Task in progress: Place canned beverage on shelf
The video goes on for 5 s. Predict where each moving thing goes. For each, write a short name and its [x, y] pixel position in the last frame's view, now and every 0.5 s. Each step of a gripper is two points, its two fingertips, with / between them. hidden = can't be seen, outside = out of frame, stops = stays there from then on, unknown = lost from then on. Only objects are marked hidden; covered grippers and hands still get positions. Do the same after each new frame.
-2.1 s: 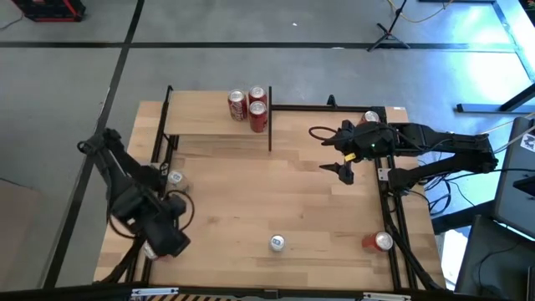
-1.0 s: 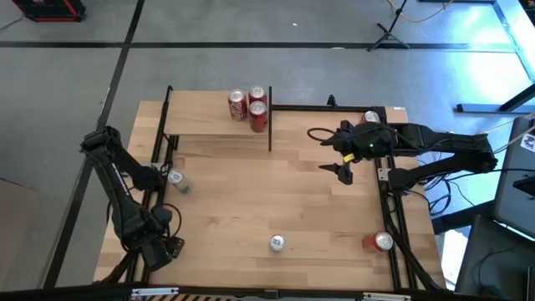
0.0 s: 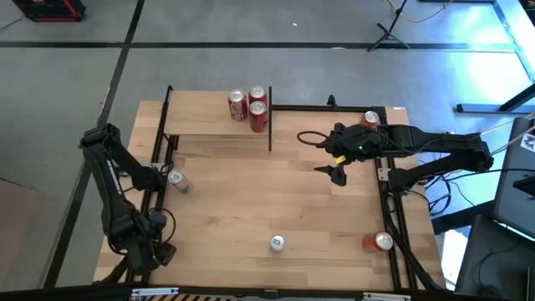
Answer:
robot's left gripper: [140, 247]/[159, 257] [144, 246]/[162, 256] [151, 249]/[165, 261] [178, 238]/[184, 252] [211, 207]/[208, 222] [213, 199]/[208, 214] [216, 202]/[209, 220] [212, 195]/[215, 216] [202, 221]/[216, 236] [189, 231]/[203, 242] [194, 217]/[208, 228]
robot's right gripper: [314, 168]/[317, 148] [314, 168]/[317, 148] [314, 168]/[317, 148] [314, 168]/[316, 148] [311, 166]/[315, 147] [310, 165]/[315, 147] [309, 167]/[313, 149] [309, 167]/[313, 148] [291, 176]/[293, 157] [260, 193]/[265, 175] [231, 197]/[238, 180]

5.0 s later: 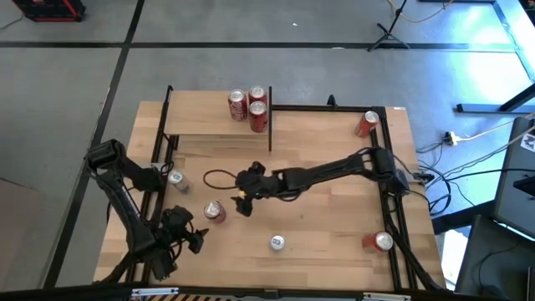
robot's left gripper: [194, 217]/[208, 228] [194, 211]/[208, 222] [189, 208]/[204, 218] [189, 229]/[202, 241] [199, 218]/[213, 229] [190, 217]/[205, 229] [198, 216]/[212, 228] [188, 217]/[202, 229] [195, 222]/[207, 238] [198, 207]/[210, 223] [198, 205]/[209, 219]
robot's right gripper: [231, 197]/[238, 180] [219, 202]/[226, 185] [224, 227]/[227, 209] [226, 208]/[231, 190] [222, 214]/[227, 196] [229, 217]/[233, 198] [218, 211]/[223, 193] [226, 226]/[229, 208] [233, 223]/[235, 204] [253, 203]/[258, 182] [283, 186]/[292, 167]

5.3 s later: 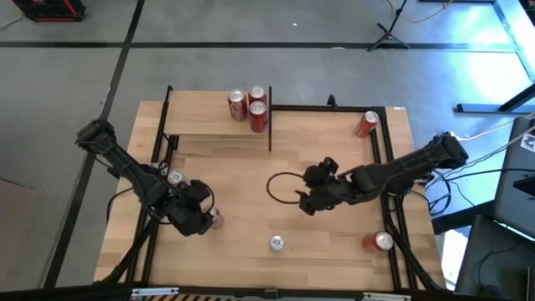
dark red soda can: [213, 217] [213, 218] [217, 208] [226, 181] [232, 156] [237, 132] [240, 117] stops
robot's left gripper: [203, 202]/[214, 217] [206, 206]/[215, 222] [210, 209]/[216, 221] [221, 179]/[228, 192] [225, 125]/[233, 136] [233, 113]/[238, 124] [236, 108]/[243, 122] [233, 99]/[240, 115] [222, 104]/[233, 120] [212, 112]/[223, 126] [213, 111]/[224, 125]
robot's right gripper: [296, 191]/[306, 174] [297, 194]/[307, 177] [299, 194]/[308, 176] [322, 170]/[329, 151] [328, 154]/[335, 135] [329, 145]/[338, 128] [330, 143]/[339, 126] [330, 142]/[340, 125] [341, 123]/[354, 110] [360, 115]/[375, 105] [361, 120]/[376, 110]

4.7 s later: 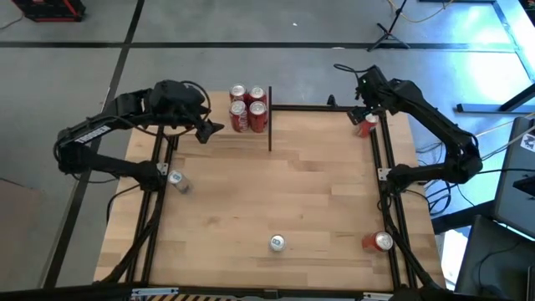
bright red cola can: [367, 124] [367, 124] [367, 124] [367, 124] [366, 125] [358, 127] [348, 128] [343, 128] [339, 131] [327, 143] [308, 162]
robot's left gripper: [212, 112]/[223, 125] [213, 111]/[224, 126] [213, 111]/[223, 126] [213, 110]/[223, 127] [213, 110]/[223, 127] [213, 110]/[223, 127] [213, 110]/[223, 127] [213, 110]/[223, 126] [213, 110]/[223, 126] [216, 117]/[225, 134] [218, 128]/[228, 145]
robot's right gripper: [357, 114]/[373, 105] [362, 121]/[377, 111] [361, 122]/[377, 113] [360, 124]/[376, 116] [357, 128]/[372, 120] [346, 130]/[361, 122] [338, 118]/[353, 111] [338, 129]/[353, 122] [336, 131]/[348, 125] [320, 151]/[329, 143] [299, 168]/[310, 161]

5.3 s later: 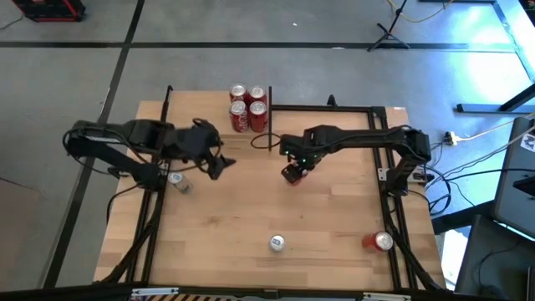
bright red cola can: [297, 174] [291, 177] [285, 181] [283, 181] [283, 181] [283, 181] [283, 181] [272, 175] [245, 160] [222, 145] [220, 129]
robot's left gripper: [225, 146]/[236, 161] [231, 172]/[242, 189] [235, 168]/[246, 185] [263, 169]/[277, 182] [276, 163]/[294, 169] [277, 172]/[295, 177] [277, 177]/[295, 182] [280, 179]/[291, 187] [258, 169]/[266, 182] [210, 133]/[216, 147] [200, 104]/[205, 117]
robot's right gripper: [293, 175]/[304, 167] [285, 186]/[295, 175] [284, 178]/[294, 163] [329, 168]/[338, 154] [351, 168]/[358, 155] [352, 168]/[358, 154] [352, 168]/[358, 153] [353, 168]/[358, 153] [338, 170]/[341, 154] [320, 152]/[326, 137] [320, 136]/[329, 124]

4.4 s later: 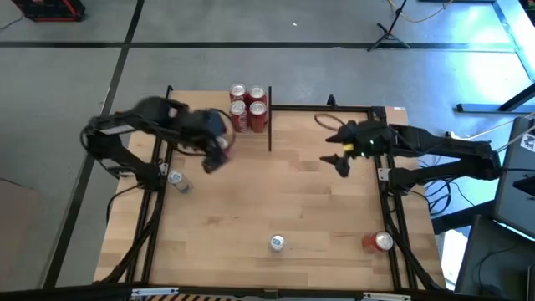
bright red cola can: [222, 148] [220, 132] [218, 117] [216, 104] [216, 104] [216, 104] [216, 104] [216, 104] [217, 102] stops
robot's left gripper: [218, 140]/[225, 154] [198, 105]/[203, 119] [211, 95]/[216, 104] [215, 93]/[219, 103] [216, 90]/[222, 103] [213, 83]/[221, 96] [189, 92]/[201, 103] [196, 102]/[211, 109] [192, 94]/[208, 102] [196, 92]/[210, 101] [227, 127]/[233, 142]
robot's right gripper: [320, 159]/[326, 143] [320, 137]/[328, 125] [320, 136]/[329, 123] [320, 137]/[329, 124] [321, 137]/[329, 125] [321, 137]/[329, 125] [321, 137]/[329, 125] [321, 138]/[330, 125] [322, 138]/[330, 126] [321, 138]/[330, 126] [323, 163]/[326, 148]

